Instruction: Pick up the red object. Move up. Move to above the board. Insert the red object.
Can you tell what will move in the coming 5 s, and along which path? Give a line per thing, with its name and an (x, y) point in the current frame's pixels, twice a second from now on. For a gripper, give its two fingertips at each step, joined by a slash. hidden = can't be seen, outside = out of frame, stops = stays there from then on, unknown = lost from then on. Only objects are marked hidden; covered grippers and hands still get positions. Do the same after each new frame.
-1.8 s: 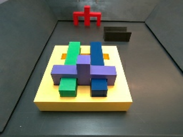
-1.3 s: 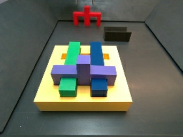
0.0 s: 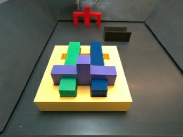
red three-pronged block: (87, 16) (86, 15) (87, 15) (87, 15) (87, 15) (87, 6) hidden hidden hidden hidden (86, 3)
robot gripper: (79, 10)/(95, 10) (82, 10)/(91, 10) (84, 9)/(91, 9) (84, 9)/(91, 10) (84, 9)/(91, 9) (83, 0)/(91, 1) outside outside outside outside outside

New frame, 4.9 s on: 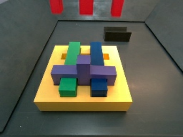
red three-pronged block: (86, 1) (84, 14) (89, 30) (88, 34) (86, 35) (85, 38) (85, 39) (85, 41) (84, 43) stops
robot gripper: outside (77, 1)/(92, 2) (81, 22)/(96, 22) (81, 27)/(95, 27) (79, 28)/(93, 28) (78, 31)/(92, 31) (78, 32)/(92, 33) (78, 34)/(91, 34) (78, 36)/(91, 36) stops

